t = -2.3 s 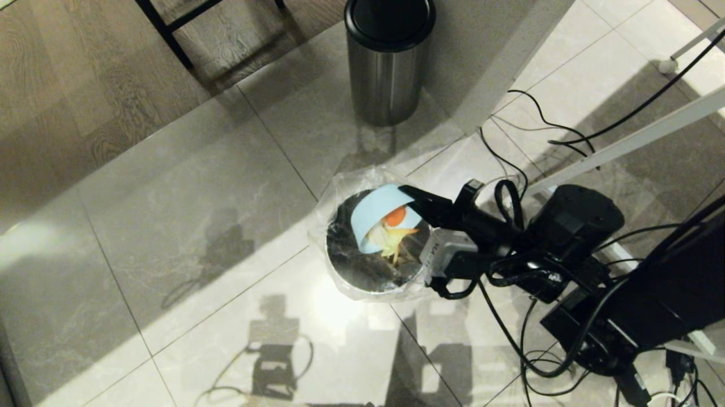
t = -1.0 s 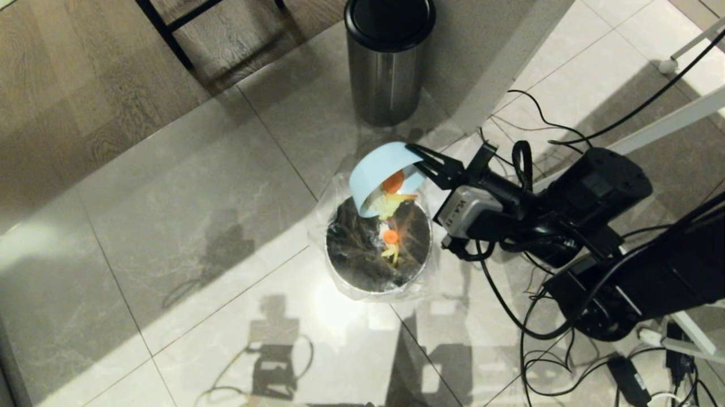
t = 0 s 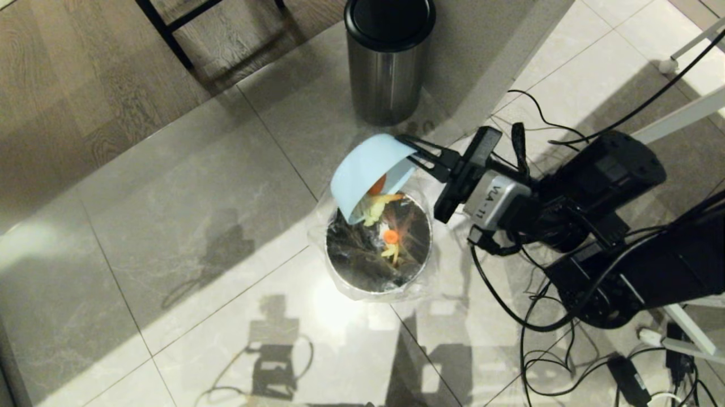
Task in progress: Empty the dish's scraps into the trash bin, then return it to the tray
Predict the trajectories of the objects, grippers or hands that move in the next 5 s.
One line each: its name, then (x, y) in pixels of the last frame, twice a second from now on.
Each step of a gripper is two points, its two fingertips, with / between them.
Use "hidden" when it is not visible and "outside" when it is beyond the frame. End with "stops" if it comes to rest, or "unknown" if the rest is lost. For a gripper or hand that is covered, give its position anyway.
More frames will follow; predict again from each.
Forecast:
light blue bowl: (373, 177) (369, 156) (359, 148) (357, 150) (353, 148) (358, 144) (362, 141) (370, 120) (379, 97) (365, 77) (350, 57)
vegetable scraps: (377, 201) (371, 183) (364, 177) (362, 180) (368, 182) (375, 212) (382, 242) stops
robot's right gripper: (394, 141)/(395, 139) (392, 119)/(393, 116) (383, 108)/(385, 105) (380, 110)/(381, 107) (378, 105)/(380, 102) (377, 97)/(378, 93) (389, 90)/(391, 86) (406, 98)/(408, 94) (416, 39)/(419, 35) outside outside

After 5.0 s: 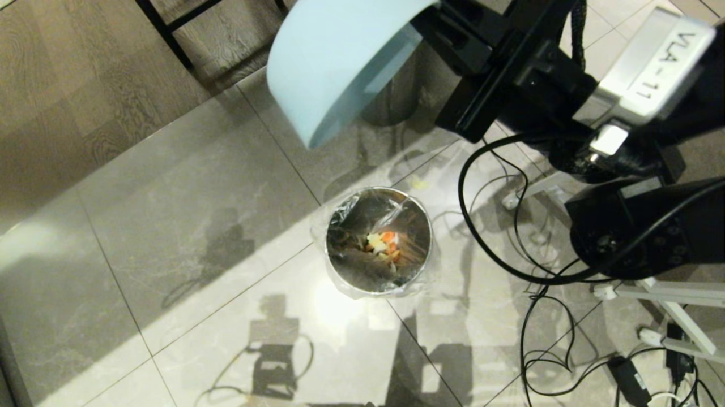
light blue bowl: (350, 57) (314, 107) (283, 144) (267, 147) (291, 143) (306, 155) (314, 172) (322, 189) (338, 186) (354, 182) (382, 189)
robot's right gripper: outside (353, 41)/(355, 36) (317, 66)/(320, 60) (307, 69)/(309, 64) (326, 84)/(328, 80) (357, 114)/(359, 111) (355, 124)/(357, 121) (350, 159)/(351, 157) (362, 157)/(364, 155) (379, 160)/(381, 158) (412, 161)/(414, 160)

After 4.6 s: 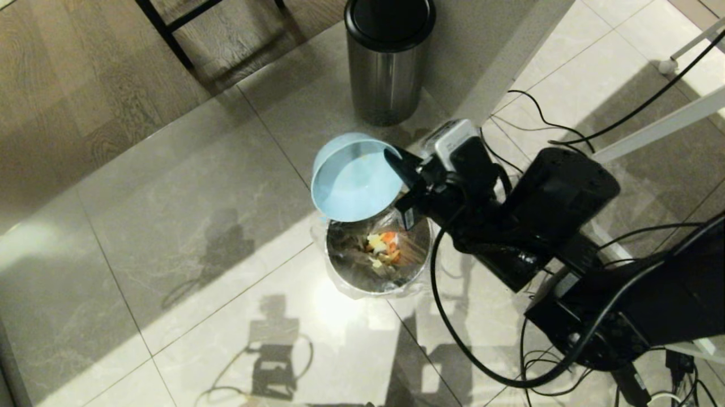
light blue bowl: (357, 177) (389, 191) (417, 211) (439, 257) (461, 287) (484, 316) (513, 341) (549, 358) (586, 376) (616, 399) (638, 406)
robot's right gripper: (384, 154)/(386, 153) (419, 165)/(421, 164) (446, 191)/(448, 190) (467, 235)/(469, 234) (486, 264)/(488, 263) (509, 288)/(510, 287) (538, 322)/(540, 321) (577, 345)/(579, 345) (618, 372)/(620, 371) (650, 395)/(652, 395) outside

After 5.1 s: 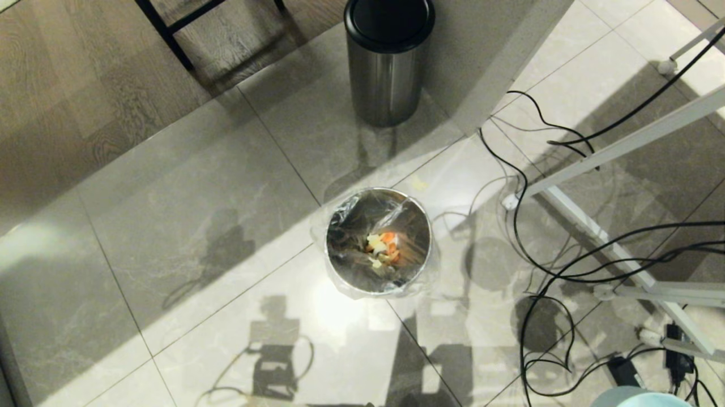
light blue bowl: (643, 406) (668, 406) (669, 406) (694, 406) (703, 406) stops
vegetable scraps: (383, 249) (383, 249) (383, 249) (383, 249) (383, 249) (383, 249) (383, 250) (383, 258) (382, 269) (382, 283) (382, 297)

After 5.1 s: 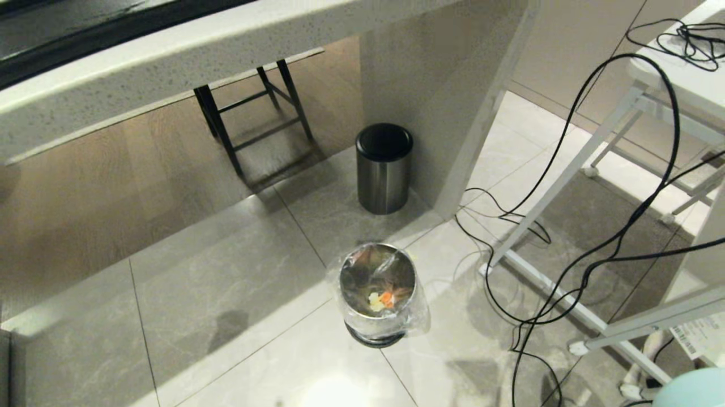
vegetable scraps: (382, 301) (382, 313) (380, 328) (379, 336) (379, 340) (378, 343) (383, 343) (390, 344) (460, 358) hidden hidden

